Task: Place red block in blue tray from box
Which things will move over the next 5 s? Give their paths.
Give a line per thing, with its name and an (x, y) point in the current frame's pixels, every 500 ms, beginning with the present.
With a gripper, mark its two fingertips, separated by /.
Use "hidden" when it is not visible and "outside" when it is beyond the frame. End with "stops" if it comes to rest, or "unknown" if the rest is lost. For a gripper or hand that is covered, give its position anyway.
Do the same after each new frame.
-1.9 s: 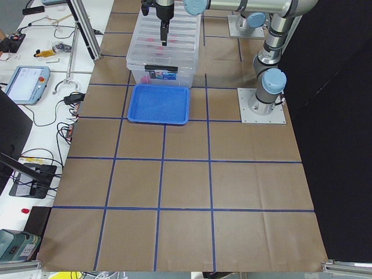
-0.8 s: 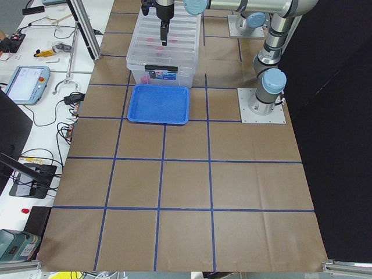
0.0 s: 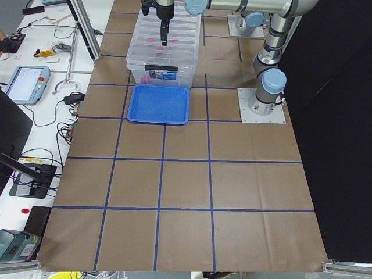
clear ribbed box lid: (166, 31) (166, 31) (166, 31) (166, 31) (167, 29) (168, 22) (169, 17) (170, 12) stops
robot's left gripper: (165, 45)/(166, 33) (165, 45)/(166, 33) (165, 45)/(166, 34) (165, 45)/(166, 34) (165, 45)/(166, 34) (165, 45)/(166, 33) (165, 45)/(166, 33) (163, 46)/(167, 35) (159, 47)/(171, 39) (157, 49)/(173, 44) (150, 53)/(167, 51)
robot's right gripper: outside outside (175, 5)/outside (176, 6)/outside (177, 4)/outside outside outside outside outside outside outside

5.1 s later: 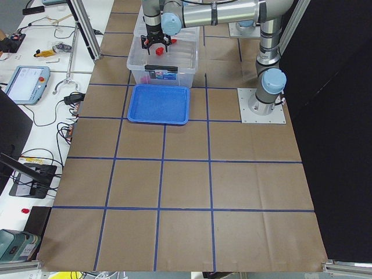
red block: hidden hidden hidden hidden hidden hidden (160, 57) (162, 62) (164, 66) (165, 76) (165, 91)
robot's left gripper: (150, 54)/(166, 52) (151, 60)/(166, 58) (156, 70)/(170, 70) (160, 76)/(173, 76) (163, 76)/(169, 76) (161, 69)/(166, 69) (156, 57)/(161, 57) (155, 52)/(161, 52) (157, 59)/(163, 59) (163, 80)/(169, 80) (162, 95)/(168, 95)

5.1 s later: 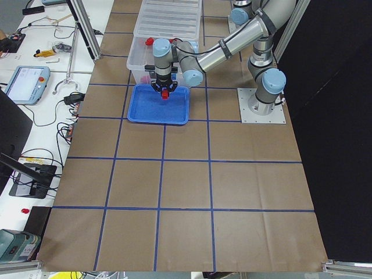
clear ribbed box lid: (170, 10) (170, 10) (170, 10) (170, 11) (169, 13) (169, 15) (168, 19) (168, 22) (167, 25) (167, 28) (166, 29)
red block: (165, 94) (165, 98) (164, 101) stops
robot's left gripper: (162, 97)/(168, 97) (159, 102)/(166, 103) (154, 99)/(169, 100) (154, 84)/(170, 84) (155, 60)/(172, 55) (163, 48)/(175, 38) (168, 44)/(175, 33) (172, 40)/(177, 29) stops
robot's right gripper: outside outside outside outside outside outside outside outside outside (176, 1)/outside (176, 4)/outside

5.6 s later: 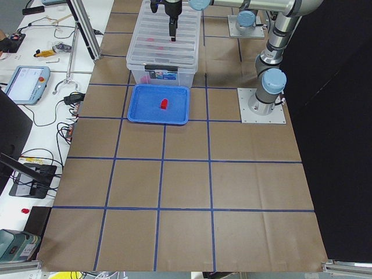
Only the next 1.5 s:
robot's right gripper: (175, 2)/outside outside outside outside

